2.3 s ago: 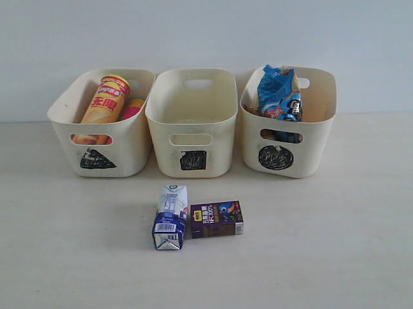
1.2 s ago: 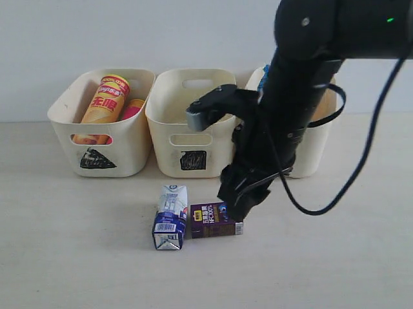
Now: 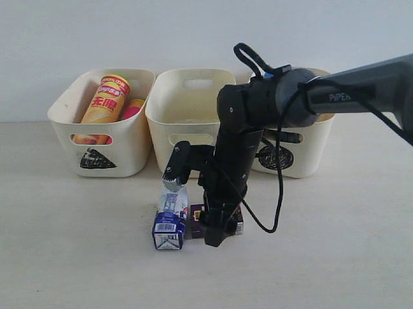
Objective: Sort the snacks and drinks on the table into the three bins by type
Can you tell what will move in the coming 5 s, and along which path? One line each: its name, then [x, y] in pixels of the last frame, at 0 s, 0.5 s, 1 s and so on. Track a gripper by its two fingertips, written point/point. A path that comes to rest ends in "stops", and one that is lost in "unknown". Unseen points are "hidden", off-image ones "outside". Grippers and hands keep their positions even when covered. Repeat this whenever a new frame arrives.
purple juice box: [217, 220] [217, 223] [192, 115] [179, 70] [188, 107] [197, 144] [197, 144] hidden hidden hidden hidden
robot's right gripper: [209, 245]/[217, 206] [214, 237]/[219, 216] [189, 126]/[200, 103] [171, 82]/[189, 65] [164, 85]/[195, 58] [181, 67]/[184, 64] [196, 119]/[196, 119] [170, 189]/[170, 189] [155, 212]/[204, 199] [152, 196]/[204, 194] [149, 211]/[196, 208]

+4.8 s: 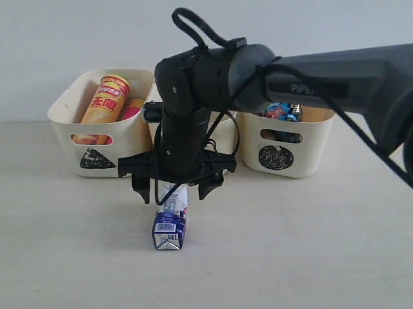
robot's right gripper: [147, 201]/[196, 198] [149, 217]/[193, 214] [159, 217]/[186, 215] [161, 50]/[189, 40] [186, 77]/[210, 70] [184, 77]/[226, 67] [234, 95]/[236, 95] [246, 117]/[246, 117] [335, 81]/[335, 81] outside outside

